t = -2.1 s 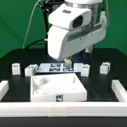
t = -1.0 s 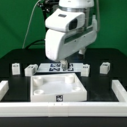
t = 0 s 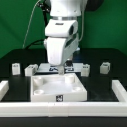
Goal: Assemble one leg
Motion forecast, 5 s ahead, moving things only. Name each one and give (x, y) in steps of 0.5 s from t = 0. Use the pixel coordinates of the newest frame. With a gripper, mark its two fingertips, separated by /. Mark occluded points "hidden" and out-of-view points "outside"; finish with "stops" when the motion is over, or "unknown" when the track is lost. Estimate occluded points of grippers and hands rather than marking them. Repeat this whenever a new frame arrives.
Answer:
white square tabletop: (57, 88) (57, 88) (57, 88) (57, 88) (57, 88) (57, 88) (57, 88) (58, 89) (61, 89) (78, 91) (88, 92)
robot gripper: (62, 75)/(69, 66) (62, 76)/(67, 67) (61, 78)/(60, 68) (60, 80)/(55, 70) (56, 83)/(53, 73) (52, 84)/(51, 76) (50, 83)/(49, 79) (50, 83)/(50, 80) (54, 83)/(53, 81) (72, 84)/(71, 82) (81, 85)/(81, 82)

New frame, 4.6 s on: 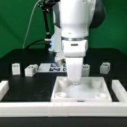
white square tabletop: (81, 92) (90, 92) (92, 93) stops
robot gripper: (75, 85)/(75, 82) (83, 85)/(82, 82) (84, 87)/(83, 81) (84, 88)/(82, 80) (84, 87)/(82, 76) (83, 77)/(82, 68) (82, 73)/(85, 64) (78, 72)/(89, 65) (75, 69)/(93, 66) (76, 68)/(96, 67) (84, 67)/(103, 66)

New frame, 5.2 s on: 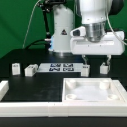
white table leg with tags: (105, 68) (105, 68) (105, 68) (105, 68) (105, 68) (105, 68) (105, 68) (105, 68) (103, 62) (103, 60) (103, 60)
robot gripper: (87, 66)/(107, 66) (86, 65)/(104, 66) (89, 60)/(109, 61) (91, 62)/(110, 64) (94, 64)/(112, 66) (96, 66)/(114, 68) (100, 67)/(110, 68) (101, 67)/(109, 68) (99, 61)/(108, 62) (98, 58)/(108, 58) (98, 58)/(108, 58)

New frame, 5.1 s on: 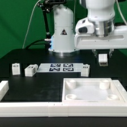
white table leg with tags: (103, 60) (106, 61) (107, 61) (107, 61) (108, 61) (110, 62) (114, 67) (115, 74) (113, 78) (113, 81) (113, 83)
robot gripper: (98, 58)/(108, 58) (100, 58)/(111, 56) (100, 58)/(112, 56) (101, 58)/(113, 56) (101, 58)/(114, 55) (102, 58)/(115, 56) (106, 64)/(119, 62) (107, 70)/(121, 68) (105, 74)/(119, 71) (104, 77)/(118, 74) (102, 79)/(119, 76)

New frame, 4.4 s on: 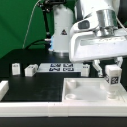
white table leg with tags: (113, 80) (113, 82) (113, 84) (114, 85) stops
robot gripper: (104, 76)/(118, 74) (103, 79)/(119, 76) (102, 81)/(121, 78) (99, 82)/(123, 78) (99, 80)/(123, 75) (100, 79)/(124, 74) (102, 79)/(125, 73) (102, 78)/(126, 73) (100, 79)/(124, 75) (101, 80)/(122, 76) (105, 80)/(119, 77)

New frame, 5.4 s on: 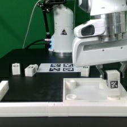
robot gripper: (106, 80)/(120, 77) (105, 78)/(119, 80) (105, 77)/(120, 80) (102, 79)/(125, 80) (102, 81)/(126, 80) (105, 81)/(124, 80) (108, 82)/(122, 80) (106, 81)/(122, 81) (105, 80)/(123, 82) (103, 80)/(125, 82) (103, 81)/(126, 81)

